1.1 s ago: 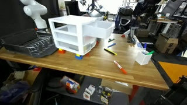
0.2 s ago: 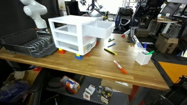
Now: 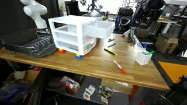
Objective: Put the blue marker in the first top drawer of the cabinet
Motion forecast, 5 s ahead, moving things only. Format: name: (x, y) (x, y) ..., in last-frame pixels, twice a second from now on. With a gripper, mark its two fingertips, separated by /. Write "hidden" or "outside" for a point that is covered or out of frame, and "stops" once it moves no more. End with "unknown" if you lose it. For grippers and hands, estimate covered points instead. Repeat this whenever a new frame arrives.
blue marker with white barrel: (144, 51) (144, 51) (144, 51) (144, 51) (144, 51) (144, 51) (143, 48) (142, 42) hidden hidden (98, 14)
black robot gripper: (135, 25)/(145, 28) (141, 33)/(151, 36) (139, 40)/(151, 44) (139, 43)/(150, 47) (141, 44)/(148, 46) (143, 44)/(146, 45) (143, 41)/(145, 41) (142, 35)/(145, 36) outside outside (100, 3)/(103, 5)

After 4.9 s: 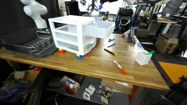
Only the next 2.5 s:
blue marker with white barrel: (98, 13) (99, 20) (100, 27) (101, 31) stops
black robot gripper: (100, 3)/(103, 4) (100, 5)/(105, 9) (100, 8)/(107, 13) (97, 14)/(107, 20) (96, 17)/(106, 24) (96, 17)/(107, 23)

